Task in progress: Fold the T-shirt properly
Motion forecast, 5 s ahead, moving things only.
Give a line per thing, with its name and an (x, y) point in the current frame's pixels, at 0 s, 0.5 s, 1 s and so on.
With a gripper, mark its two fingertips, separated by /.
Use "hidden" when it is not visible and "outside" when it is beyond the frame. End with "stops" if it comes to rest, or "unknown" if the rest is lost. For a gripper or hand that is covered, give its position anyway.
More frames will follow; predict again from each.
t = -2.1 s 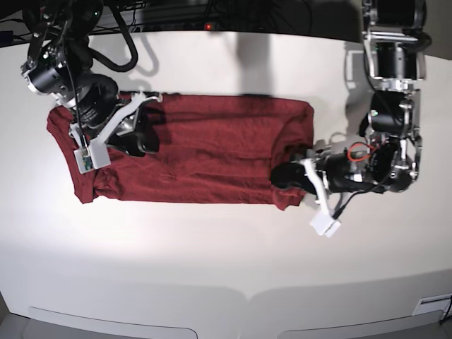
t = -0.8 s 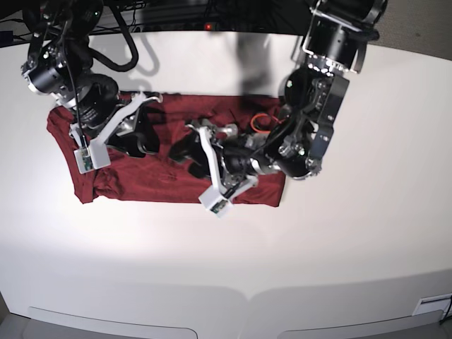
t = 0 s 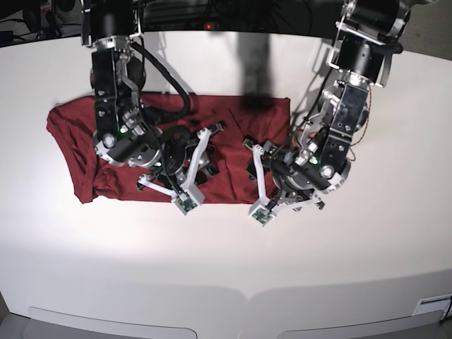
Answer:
dark red T-shirt: (172, 149) (172, 149) (172, 149) (160, 153) (152, 156) (186, 156) (221, 157) (256, 157) (257, 162) (259, 166) (258, 170)
robot's left gripper: (269, 189)/(253, 174) (265, 185)/(248, 171) (265, 185)/(248, 171) (267, 185)/(249, 171) (254, 161)/(237, 148) (302, 158)/(284, 146) (382, 153)/(364, 143) (379, 151)/(361, 141) (378, 145)/(360, 136) (378, 138)/(361, 128) (385, 158)/(367, 149)
robot's right gripper: (221, 173)/(212, 181) (221, 158)/(209, 168) (211, 176)/(210, 177) (169, 205)/(167, 206) (149, 215)/(142, 216) (69, 207)/(63, 206) (99, 211)/(93, 211) (211, 179)/(205, 183) (182, 200)/(177, 202) (203, 220)/(198, 223) (209, 196)/(204, 199)

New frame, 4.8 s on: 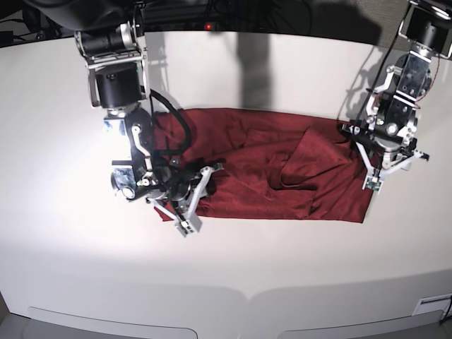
dark red T-shirt: (259, 167) (257, 174) (243, 180) stops
robot's left gripper: (383, 150)/(365, 141) (392, 176)/(374, 167) (380, 192)/(361, 184) (309, 211)/(290, 201) (337, 227)/(319, 215) (376, 219)/(358, 209) (374, 217)/(355, 207) stops
robot's right gripper: (219, 195)/(214, 198) (204, 204)/(199, 207) (208, 236)/(203, 239) (232, 176)/(227, 180) (280, 172)/(275, 176) (324, 132)/(312, 153) (314, 137)/(306, 156) (310, 150)/(310, 150) (319, 149)/(311, 166) (309, 156)/(307, 160) (305, 169)/(304, 171)

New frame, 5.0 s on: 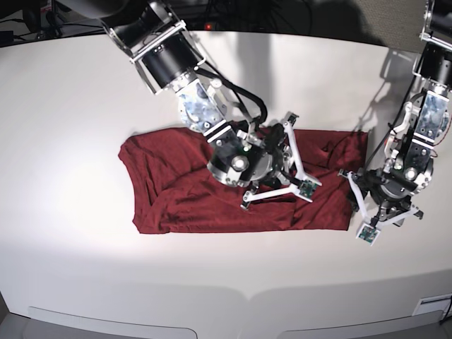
robot's left gripper: (372, 216)/(354, 206) (372, 216)/(354, 206) (372, 216)/(354, 206) (371, 213)/(353, 202) (370, 212)/(352, 202) (371, 212)/(353, 201) (371, 212)/(353, 201) (371, 212)/(353, 201) (371, 212)/(353, 201) (347, 212)/(328, 202) (348, 215)/(329, 204)
robot's right gripper: (305, 168)/(304, 170) (275, 162)/(275, 164) (271, 158)/(269, 163) (294, 173)/(286, 190) (307, 210)/(295, 226) (296, 199)/(287, 211) (280, 220)/(280, 220) (251, 243)/(250, 243) (220, 242)/(207, 245) (125, 226)/(114, 230) (127, 205)/(101, 208)

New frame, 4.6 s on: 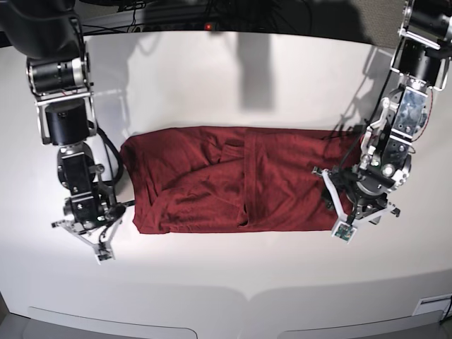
dark red T-shirt: (242, 180) (244, 180) (245, 180) (252, 180) (264, 180) (287, 182) (301, 183) (303, 182) (307, 184) stops
robot's left gripper: (347, 215)/(328, 204) (348, 215)/(329, 204) (348, 213)/(330, 203) (349, 210)/(330, 200) (344, 190)/(326, 179) (358, 193)/(340, 183) (393, 190)/(375, 181) (371, 167)/(353, 158) (377, 167)/(360, 157) (388, 192)/(369, 184) (333, 225)/(310, 216)
robot's right gripper: (114, 219)/(99, 224) (138, 207)/(113, 205) (171, 199)/(149, 192) (180, 198)/(172, 197) (219, 213)/(219, 213) (281, 249)/(280, 249) (314, 243)/(314, 244) (335, 247)/(335, 247) (347, 260)/(339, 263) (296, 249)/(287, 258) (246, 241)/(236, 250)

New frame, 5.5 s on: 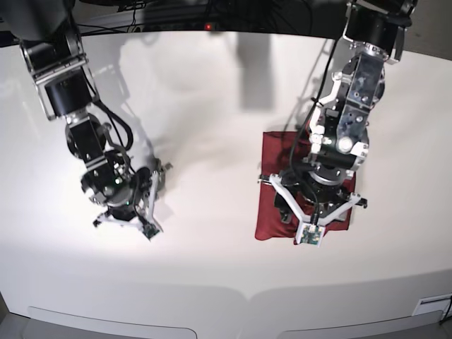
dark red T-shirt: (307, 184) (307, 184) (307, 184) (307, 184) (311, 184) (317, 182) (323, 181) stops
robot's left gripper: (306, 223)/(282, 217) (296, 202)/(274, 194) (293, 200)/(288, 198) (316, 206)/(315, 205) (373, 189)/(372, 189) (379, 167)/(379, 166) (392, 176)/(374, 171) (343, 218)/(323, 211) (319, 211)/(304, 199) (314, 231)/(297, 220) (326, 233)/(309, 223)
robot's right gripper: (160, 207)/(151, 216) (156, 203)/(146, 211) (156, 203)/(146, 211) (156, 203)/(146, 211) (161, 203)/(151, 211) (173, 203)/(163, 211) (173, 203)/(163, 211) (171, 201)/(161, 209) (171, 201)/(161, 209) (177, 201)/(167, 209) (176, 194)/(166, 202)

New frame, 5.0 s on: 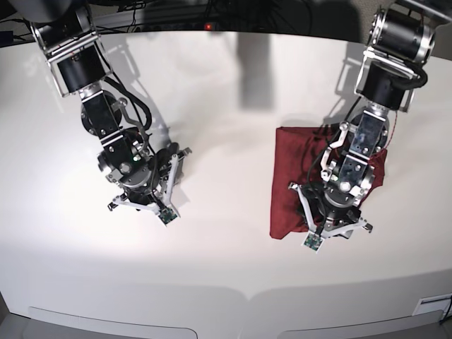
dark red T-shirt: (324, 181) (324, 181) (324, 181) (325, 182) (327, 183) (328, 184) (328, 184) (328, 184) (330, 184) (333, 185) (335, 185)
robot's left gripper: (326, 232)/(309, 222) (321, 232)/(311, 227) (323, 226)/(312, 220) (327, 242)/(326, 242) (365, 247)/(365, 246) (382, 242)/(368, 237) (383, 234)/(368, 233) (353, 184)/(336, 182) (332, 160)/(316, 158) (342, 148)/(327, 146) (345, 150)/(330, 148)
robot's right gripper: (176, 194)/(166, 202) (176, 194)/(166, 201) (176, 193)/(166, 201) (177, 194)/(167, 202) (180, 190)/(170, 198) (223, 209)/(213, 217) (271, 260)/(260, 266) (285, 231)/(275, 238) (289, 207)/(280, 215) (273, 192)/(264, 200) (286, 213)/(277, 222)

